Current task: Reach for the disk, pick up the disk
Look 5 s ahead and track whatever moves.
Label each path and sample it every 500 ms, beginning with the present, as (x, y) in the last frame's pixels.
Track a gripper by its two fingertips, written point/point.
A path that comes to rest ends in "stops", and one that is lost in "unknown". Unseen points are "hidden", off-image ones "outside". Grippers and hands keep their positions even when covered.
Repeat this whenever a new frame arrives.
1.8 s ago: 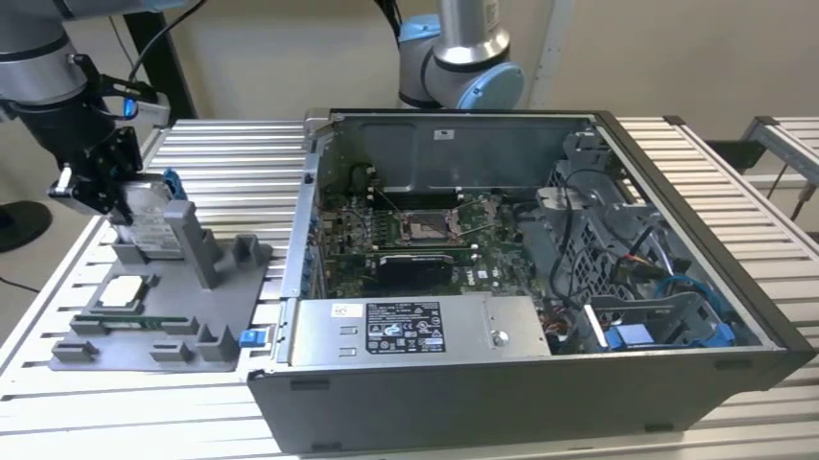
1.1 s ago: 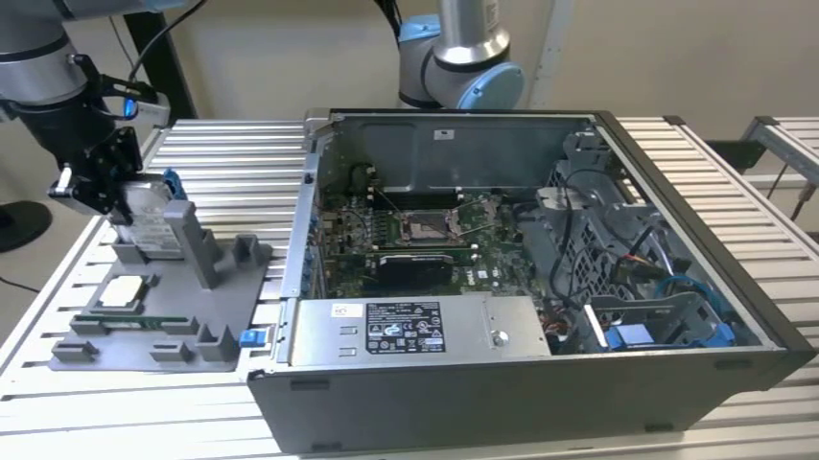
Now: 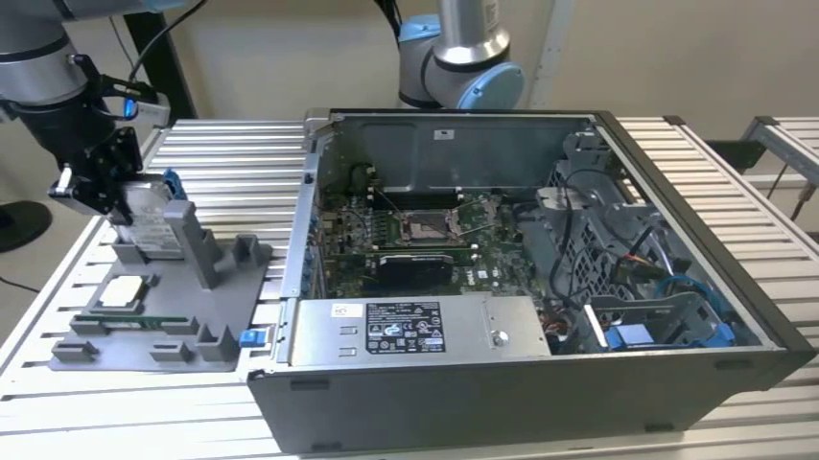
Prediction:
hard disk in blue caddy: (156, 217) (154, 214) (152, 209) (148, 203) (145, 195) (142, 188) (139, 180) (136, 171) (131, 162) (127, 153) (123, 143)
gripper: (130, 216)/(130, 216) (128, 213)/(128, 213) (125, 207)/(125, 207) (122, 201)/(122, 201) (117, 193)/(117, 193) (112, 184)/(112, 184) (108, 178)/(108, 178) (103, 170)/(103, 170) (98, 161)/(98, 161) (93, 151)/(93, 151) (87, 141)/(87, 141)

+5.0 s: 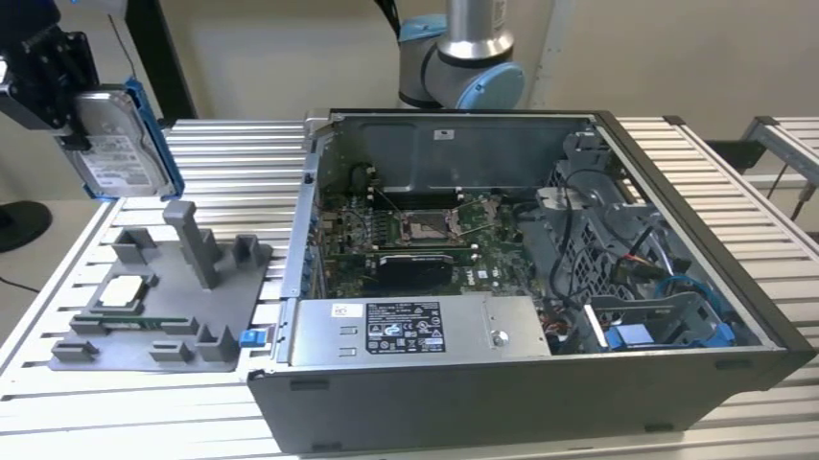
hard disk in blue caddy: (123, 143) (117, 133) (112, 123) (106, 112) (101, 104) (96, 94) (91, 83) (86, 72) (84, 69) (83, 68) (91, 68)
gripper: (87, 141)/(87, 141) (82, 131)/(82, 131) (76, 121)/(76, 121) (70, 111)/(70, 111) (65, 103)/(65, 103) (60, 93)/(60, 93) (54, 82)/(54, 82) (47, 71)/(47, 71) stops

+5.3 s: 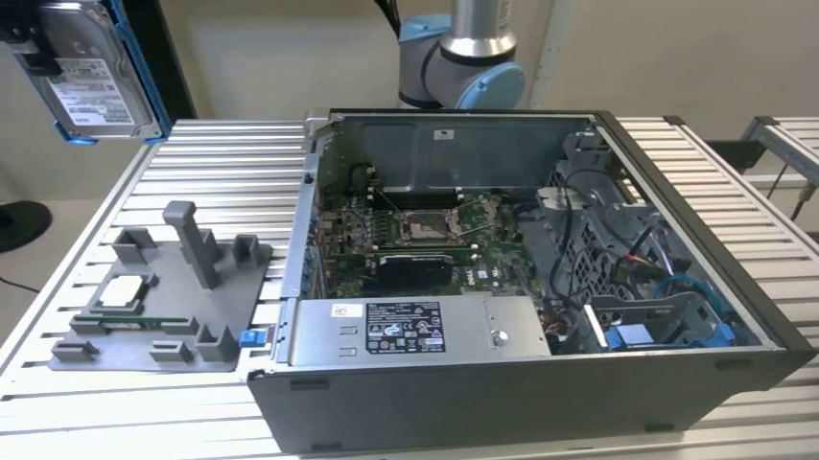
hard disk in blue caddy: (96, 68) (106, 68) (117, 68) (128, 68) (139, 68) (150, 68) (161, 68) (173, 68) (186, 68) (200, 68) (216, 68)
gripper: (58, 68)/(58, 68) (69, 68)/(69, 68) (82, 68)/(82, 68) (95, 67)/(95, 67) (108, 67)/(108, 67) (121, 67)/(121, 67) (133, 67)/(133, 67) (146, 67)/(146, 67) (159, 67)/(159, 67) (175, 67)/(175, 67) (192, 67)/(192, 67)

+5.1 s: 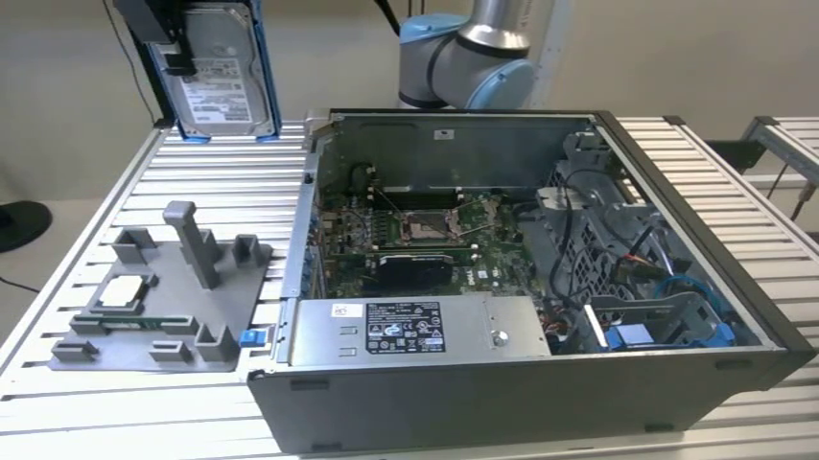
hard disk in blue caddy: (219, 68) (233, 68) (251, 68) (266, 68) (282, 68) (298, 68) (314, 68) (330, 68) (346, 67) (362, 67) (378, 67)
gripper: (196, 67)/(196, 67) (214, 67)/(214, 67) (231, 66)/(231, 66) (249, 66)/(249, 66) (266, 66)/(266, 66) (283, 66)/(283, 66) (300, 66)/(300, 66) (317, 66)/(317, 66) (334, 66)/(334, 66) (350, 66)/(350, 66) (367, 66)/(367, 66)

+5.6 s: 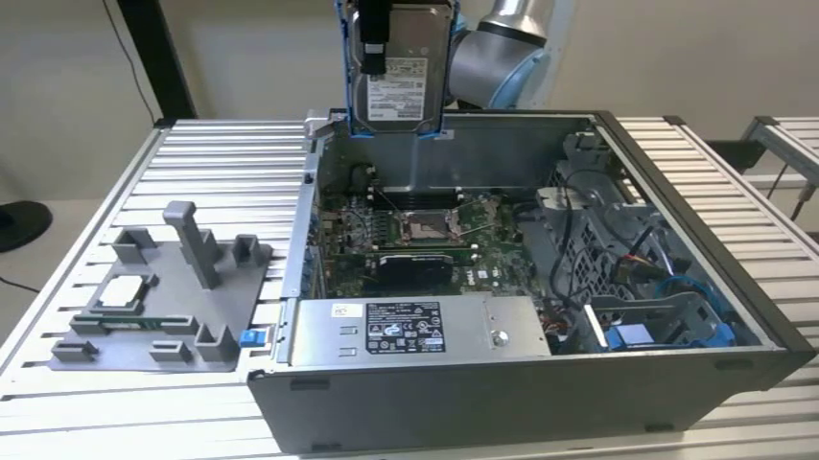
hard disk in blue caddy: (398, 66) (414, 66) (430, 66) (445, 66) (460, 66) (474, 66) (489, 66) (505, 66) (521, 66) (536, 66) (549, 66)
gripper: (387, 66)/(387, 66) (402, 66)/(402, 66) (418, 65)/(418, 65) (434, 65)/(434, 65) (448, 65)/(448, 65) (462, 65)/(462, 65) (476, 65)/(476, 65) (492, 65)/(492, 65) (508, 65)/(508, 65) (524, 65)/(524, 65) (539, 65)/(539, 65)

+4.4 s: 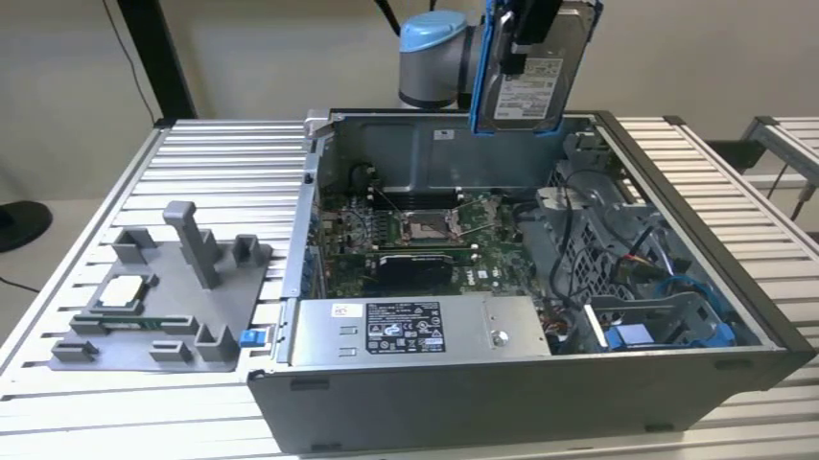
hard disk in blue caddy: (534, 66) (546, 66) (559, 66) (572, 65) (579, 65) (581, 65) (583, 66) (585, 68) (587, 71) (592, 77) (597, 83)
gripper: (521, 65)/(521, 65) (536, 65)/(536, 65) (551, 65)/(551, 65) (561, 65)/(561, 65) (566, 65)/(566, 65) (567, 65)/(567, 65) (568, 66)/(568, 66) (570, 68)/(570, 68) (572, 71)/(572, 71) (576, 75)/(576, 75) (581, 82)/(581, 82)

